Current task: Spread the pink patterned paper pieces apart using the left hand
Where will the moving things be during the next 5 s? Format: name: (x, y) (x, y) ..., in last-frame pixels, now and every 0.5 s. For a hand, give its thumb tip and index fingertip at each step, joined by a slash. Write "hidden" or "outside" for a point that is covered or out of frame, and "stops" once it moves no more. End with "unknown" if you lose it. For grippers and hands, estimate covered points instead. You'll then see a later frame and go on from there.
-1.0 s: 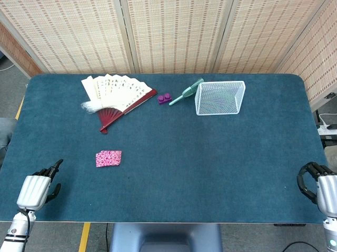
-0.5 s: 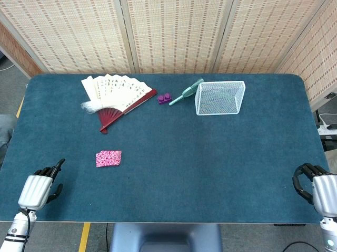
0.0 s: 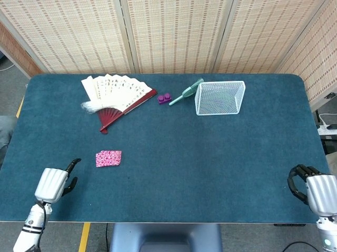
pink patterned paper piece: (107, 160) (107, 160) (107, 160) (107, 159) (107, 159) (107, 158) (106, 158) (103, 156) (85, 158) (76, 161) (74, 162)
left robot hand: (76, 177)/(80, 160) (94, 169)/(97, 153) (102, 163)/(105, 152) (104, 162)/(105, 150) (105, 161)/(107, 149) (104, 160)/(106, 150) (103, 160)/(104, 150) (99, 160)/(99, 149) (81, 162)/(81, 151) (72, 165)/(71, 151) (72, 167)/(70, 148)

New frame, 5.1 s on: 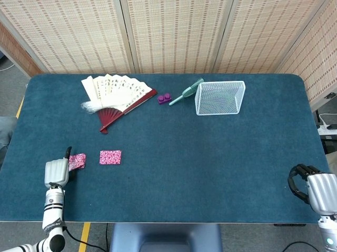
pink patterned paper piece: (111, 157) (111, 157) (111, 157) (111, 157) (111, 157) (111, 156) (112, 156) (105, 157) (79, 175) (73, 185) (73, 186)
left robot hand: (72, 167)/(71, 147) (97, 170)/(97, 146) (110, 168)/(111, 146) (112, 163)/(114, 148) (108, 160)/(110, 146) (107, 160)/(110, 147) (108, 160)/(111, 148) (102, 161)/(104, 149) (75, 178)/(76, 166) (70, 188)/(70, 177) (69, 190)/(69, 177)

